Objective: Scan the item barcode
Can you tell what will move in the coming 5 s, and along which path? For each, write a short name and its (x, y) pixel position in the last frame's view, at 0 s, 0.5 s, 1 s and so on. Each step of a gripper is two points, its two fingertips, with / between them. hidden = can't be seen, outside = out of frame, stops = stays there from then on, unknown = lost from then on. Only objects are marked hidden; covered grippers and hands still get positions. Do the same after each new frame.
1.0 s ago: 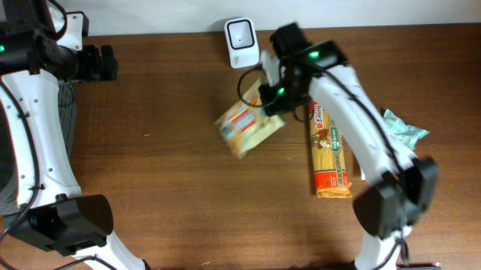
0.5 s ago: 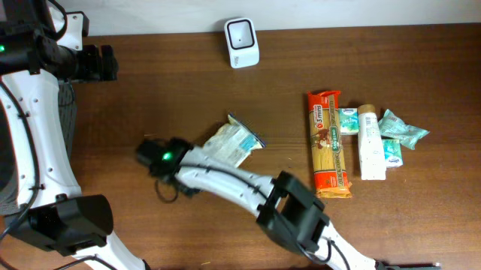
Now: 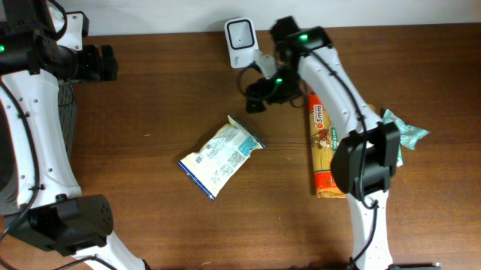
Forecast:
pale yellow snack bag with blue edges: (222, 157) (219, 160) (240, 138) (254, 94) hidden hidden hidden (271, 79) (273, 89) (303, 97) (347, 129)
right gripper: (250, 110)/(257, 97) (234, 135)/(238, 131) (257, 118)/(261, 115) (268, 84)/(270, 79) (259, 31)/(263, 27) (253, 5)/(258, 2) (264, 49)/(267, 44) (276, 100)/(278, 86) (282, 104)/(284, 89) (313, 88)/(314, 82) (347, 95)/(349, 76)

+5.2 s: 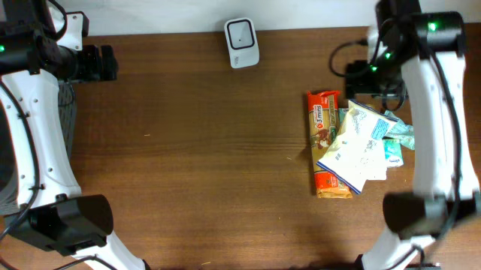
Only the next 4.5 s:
left gripper: (110, 47)/(113, 77) (110, 47)/(113, 77) (110, 47)/(113, 77) (110, 47)/(113, 77) (132, 44)/(134, 81) (135, 145)/(181, 154) (136, 166)/(180, 174) stops
right gripper: (350, 96)/(353, 67) (358, 144)/(358, 110) (334, 149)/(385, 139) (328, 167)/(371, 157) stops

